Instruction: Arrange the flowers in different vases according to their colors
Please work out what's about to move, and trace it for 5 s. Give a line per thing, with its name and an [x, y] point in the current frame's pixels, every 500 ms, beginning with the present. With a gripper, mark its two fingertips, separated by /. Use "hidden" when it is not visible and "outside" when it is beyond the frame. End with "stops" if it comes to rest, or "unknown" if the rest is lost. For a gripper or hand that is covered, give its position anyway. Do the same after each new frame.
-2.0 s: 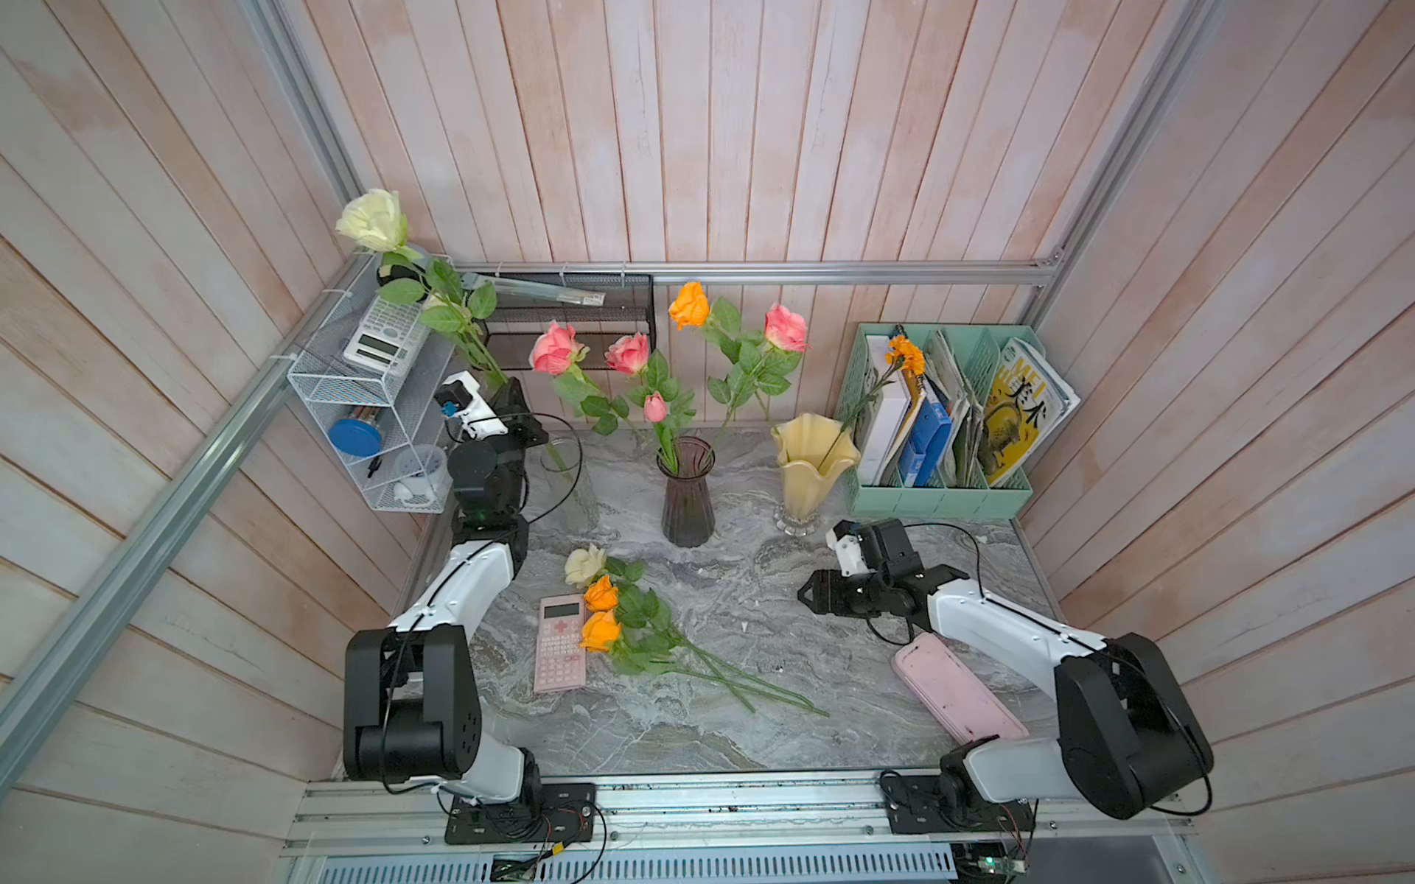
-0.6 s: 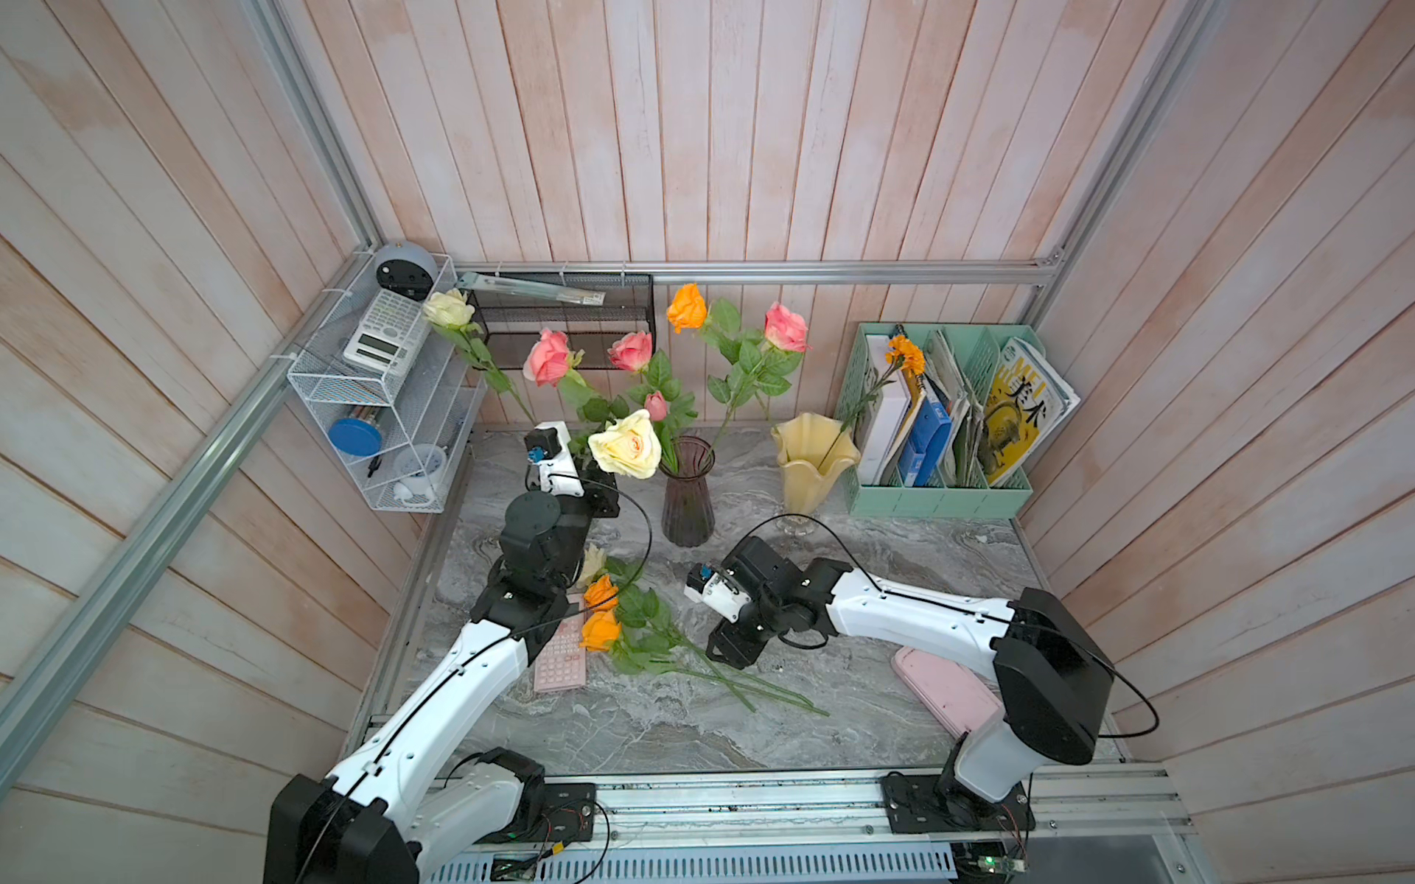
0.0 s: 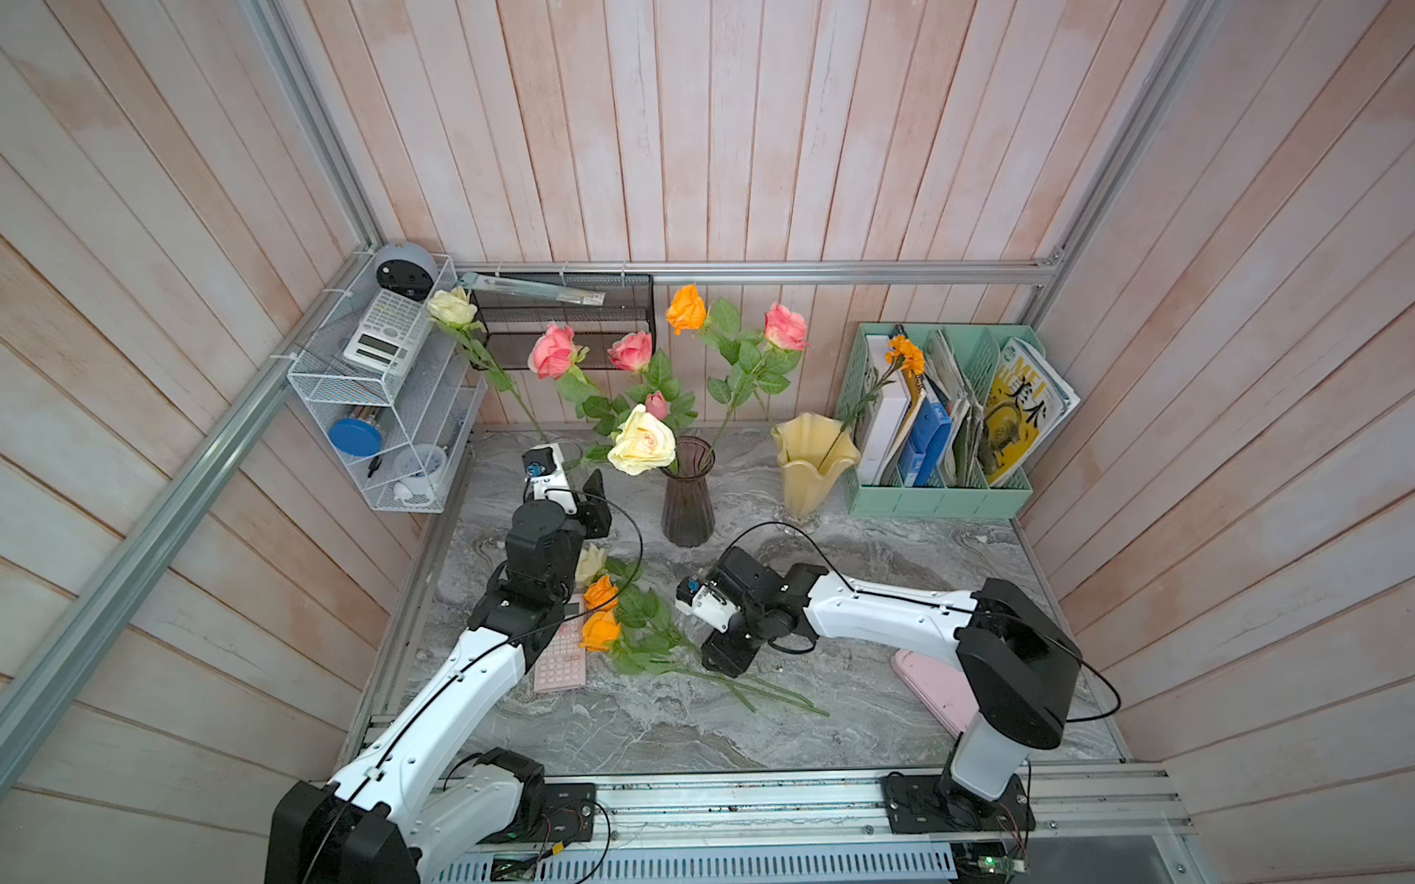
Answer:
leafy orange rose: [672, 636] [672, 636] [672, 636] [672, 636] [676, 624] [692, 599] [709, 608] stops
white rose: [650, 619] [650, 619] [650, 619] [650, 619] [653, 607] [668, 583] [687, 589] stops
robot's left gripper: [564, 478]/[599, 474] [549, 488]/[595, 481] [536, 520]/[584, 511] [584, 580]/[624, 579] [583, 600]/[622, 597] stops
robot's right gripper: [704, 667]/[720, 644] [705, 670]/[721, 646] [707, 670]/[722, 647] [705, 666]/[715, 650] [713, 654]/[715, 651] [729, 624]/[732, 621] [743, 634]/[746, 630] [756, 635]/[764, 627] stops

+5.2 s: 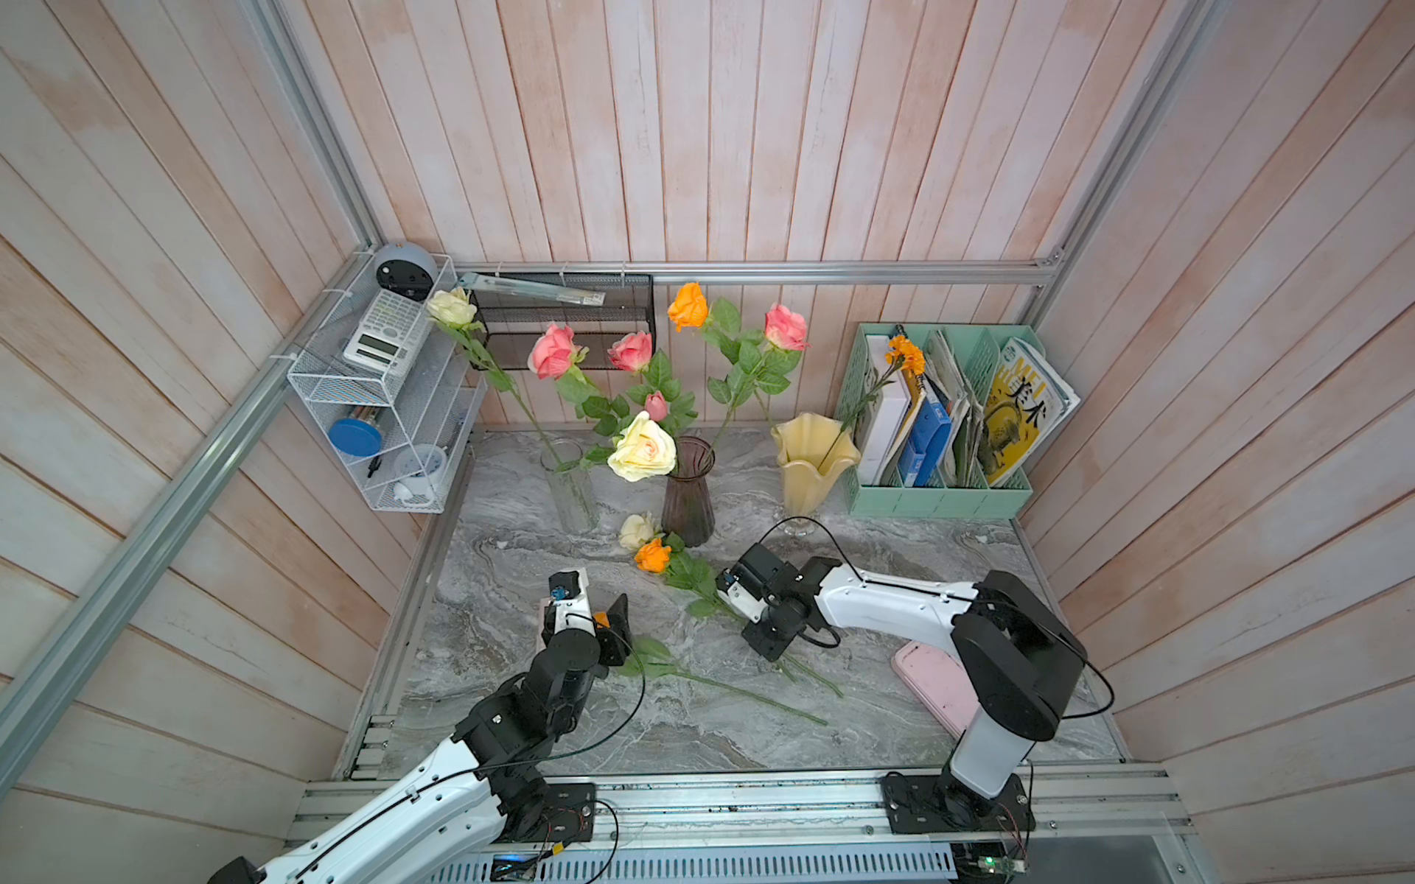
leafy orange rose: [719, 608] [696, 593] [674, 579] [665, 575] [709, 389] [881, 219] [905, 248] [869, 298] [834, 362] [816, 380] [809, 387]
robot's left gripper: [586, 599]/[625, 598] [585, 600]/[624, 599] [565, 616]/[600, 614] [565, 624]/[598, 620] [566, 626]/[599, 623] [585, 620]/[619, 618] [602, 612]/[636, 612] [603, 610]/[637, 612] [603, 613]/[639, 615] stops
robot's right gripper: [759, 640]/[762, 637] [740, 636]/[743, 632] [728, 634]/[731, 629] [735, 651]/[736, 645] [726, 545]/[729, 538] [847, 347]/[853, 344] [869, 329]/[874, 328] [834, 359]/[839, 359] [813, 412]/[822, 411] [822, 409]/[842, 407] [798, 474]/[820, 466]

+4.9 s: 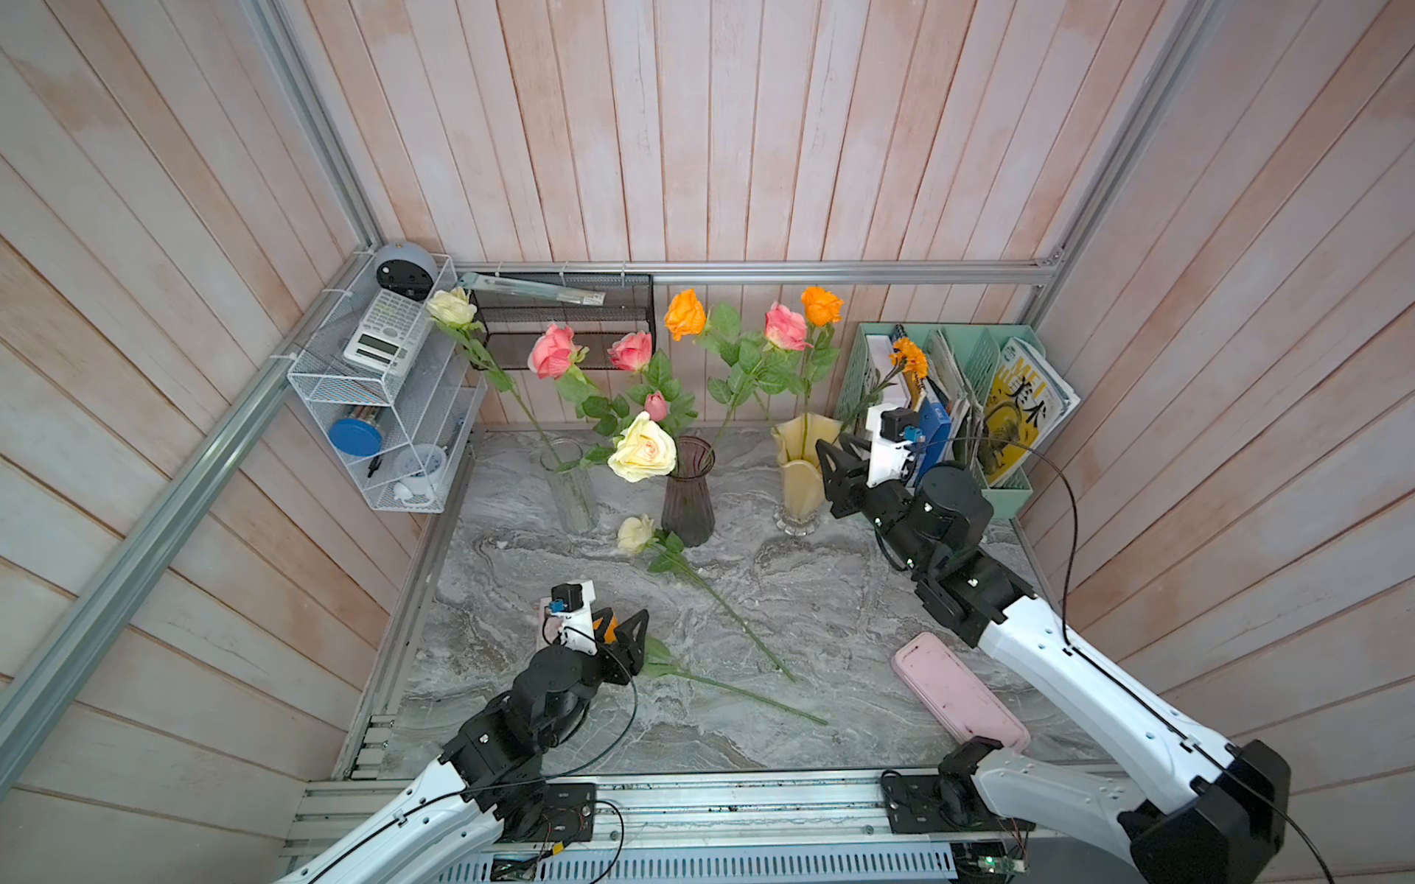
white rose: [696, 586] [696, 586] [696, 586] [696, 586] [697, 586] [698, 587] [699, 588] [671, 579] [658, 586] stops
robot's left gripper: [611, 611]/[646, 614] [615, 610]/[651, 612] [611, 610]/[647, 611] [608, 612]/[643, 613] [606, 615]/[642, 615] [605, 615]/[641, 615] [609, 616]/[645, 616] [637, 627]/[662, 617] [652, 613]/[668, 596] [660, 607]/[675, 590] [668, 598]/[673, 592]
robot's right gripper: [816, 443]/[839, 437] [739, 610]/[755, 598] [705, 614]/[721, 603] [709, 609]/[724, 598] [714, 605]/[722, 599] [718, 603]/[721, 600] [726, 604]/[728, 600] [705, 597]/[708, 593] [690, 608]/[693, 604] [684, 615]/[687, 612] [679, 622]/[682, 618]

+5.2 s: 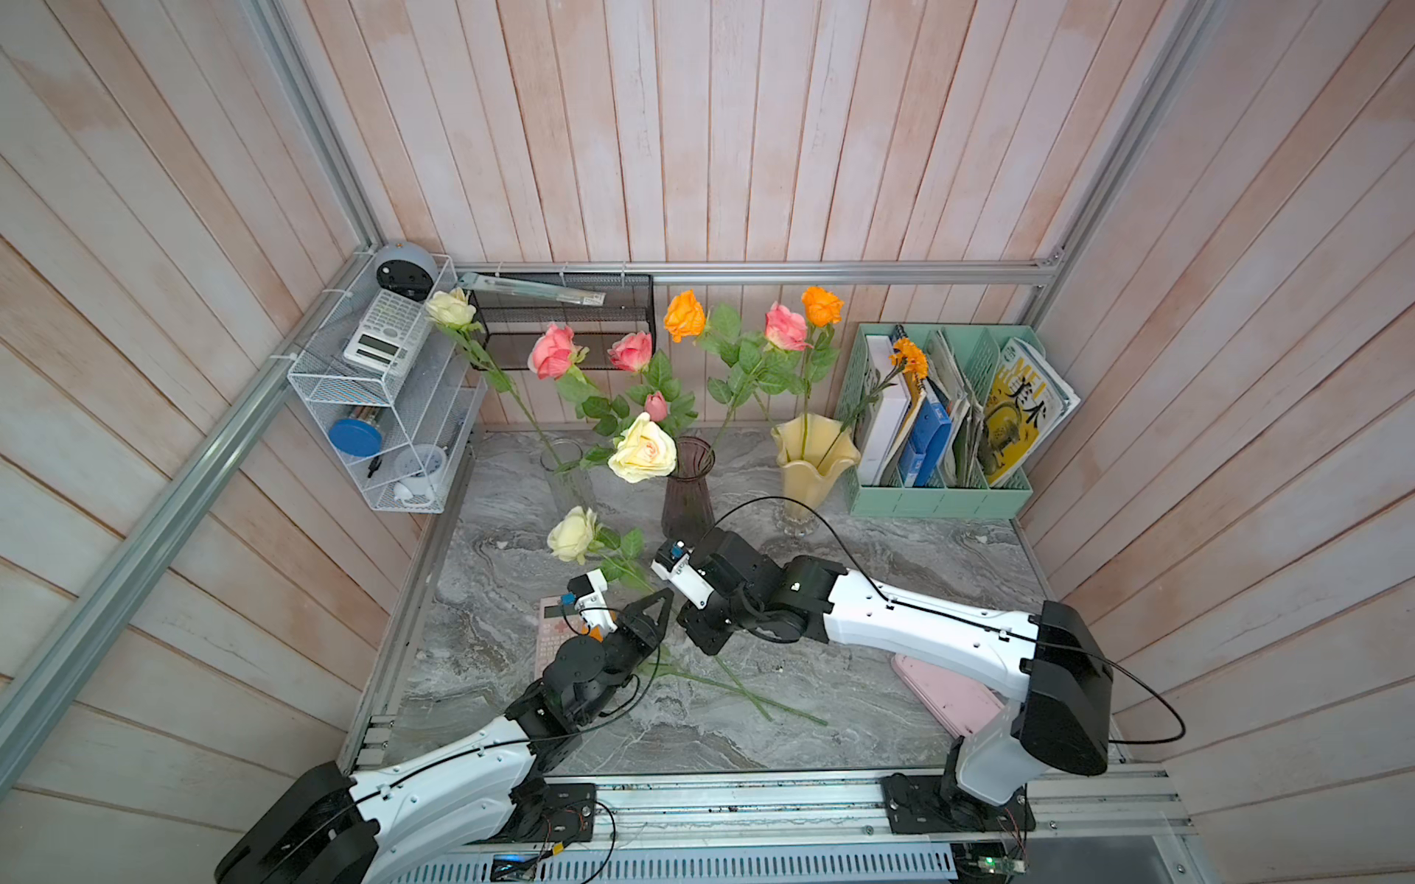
white rose: [650, 594] [608, 564] [514, 521] [449, 431] [417, 356] [438, 344] [483, 373] [508, 404] [520, 425] stops
robot's left gripper: [670, 593]/[671, 592] [647, 569]/[649, 568] [551, 544]/[554, 543] [469, 444]/[473, 443] [417, 358]/[421, 357] [465, 345]/[468, 344] [498, 369]/[501, 369] [505, 394]/[532, 387] [482, 404]/[539, 390] [477, 445]/[541, 428] [517, 557]/[570, 533]
robot's right gripper: [678, 622]/[682, 618] [688, 626]/[706, 605] [768, 609]/[799, 581] [787, 602]/[820, 582] [786, 595]/[818, 579] [785, 588]/[816, 575] [781, 584]/[812, 572] [770, 591]/[798, 578] [742, 629]/[765, 610] [703, 690]/[720, 658] [693, 707]/[707, 676]

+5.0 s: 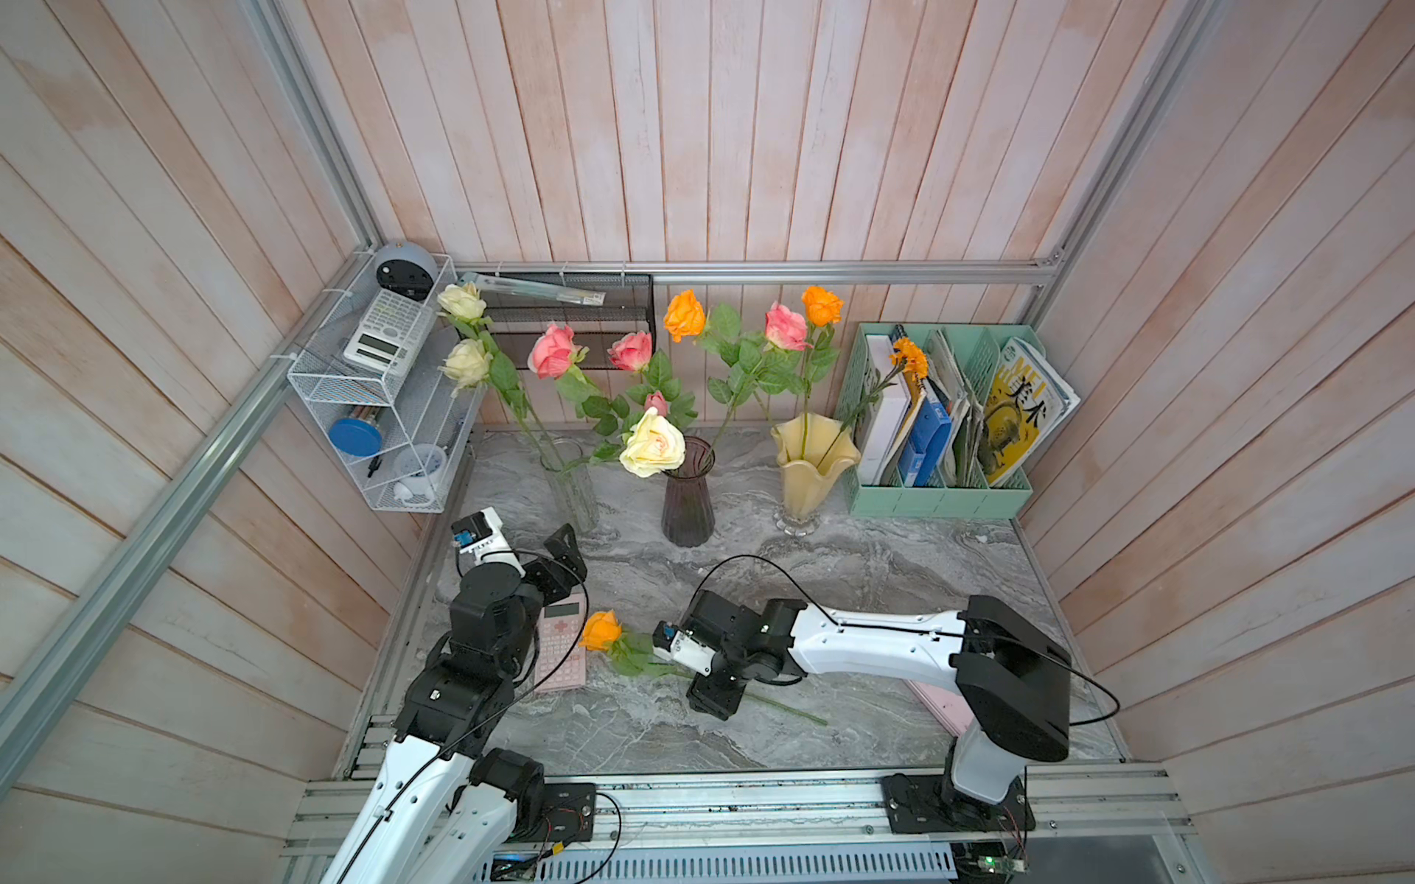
orange rose: [681, 670] [681, 670] [687, 661] [704, 630] [761, 605] [864, 444] [883, 313] [845, 350] [809, 391] stops
robot's left gripper: [517, 552]/[570, 529] [518, 602]/[570, 575] [520, 601]/[571, 574] [518, 600]/[570, 573] [519, 600]/[570, 574] [543, 593]/[592, 571] [624, 600]/[673, 599] [633, 598]/[681, 597] [632, 592]/[681, 591] [512, 550]/[568, 526] [452, 570]/[506, 537]
robot's right gripper: [694, 708]/[707, 676] [701, 696]/[707, 681] [701, 690]/[703, 685] [725, 652]/[727, 647] [783, 635]/[786, 629] [857, 501]/[863, 497] [861, 338]/[867, 338] [836, 362]/[841, 362] [826, 407]/[861, 402] [902, 501]/[963, 511] [915, 541]/[974, 555]

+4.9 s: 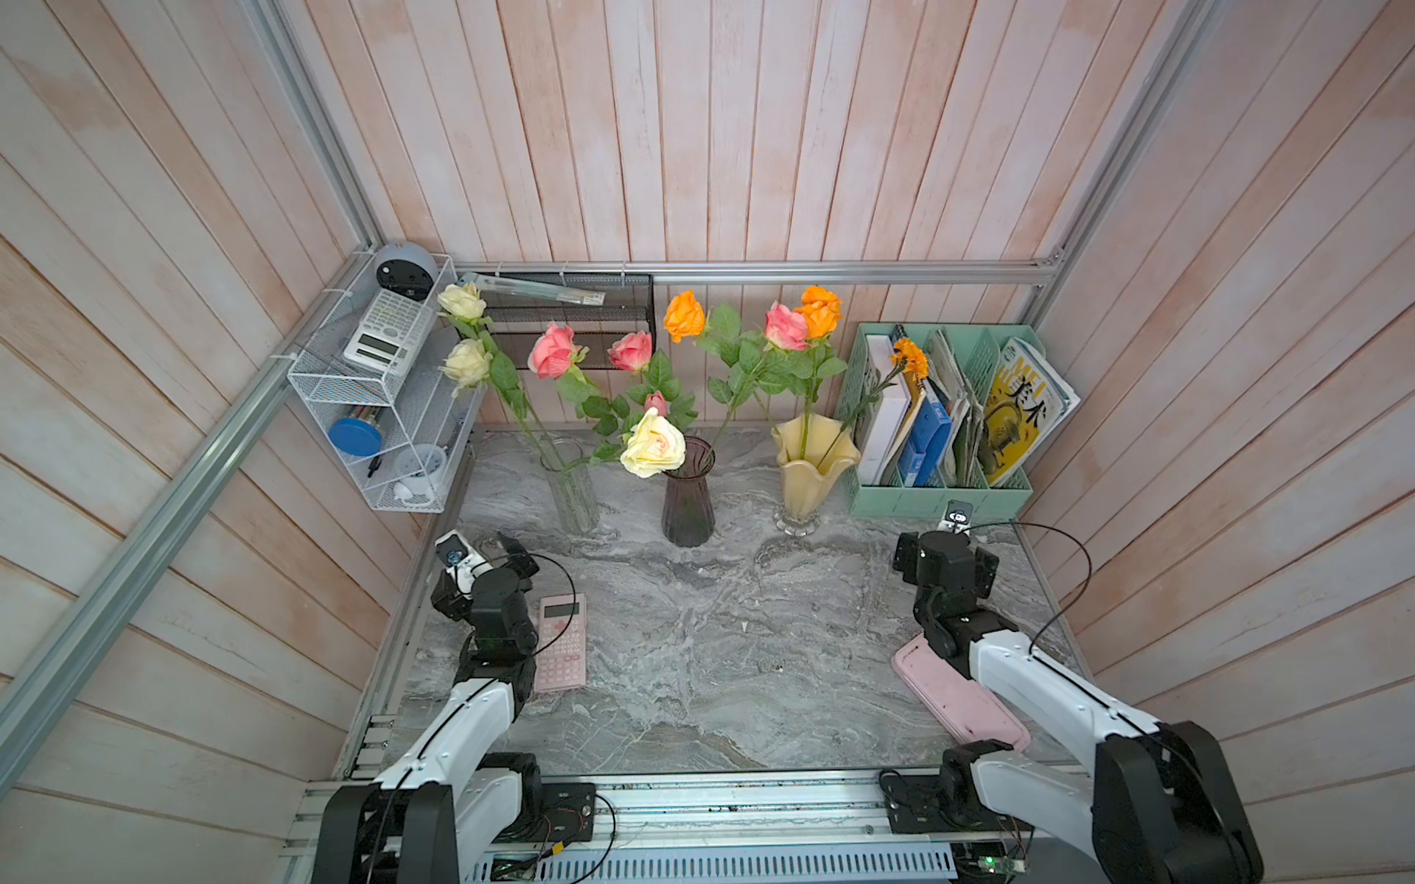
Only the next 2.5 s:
robot's left gripper: [447, 571]/[500, 536] [484, 566]/[537, 544] [500, 544]/[554, 529] stops
robot's right gripper: [917, 535]/[977, 550] [930, 558]/[987, 577] [918, 532]/[974, 548] stops

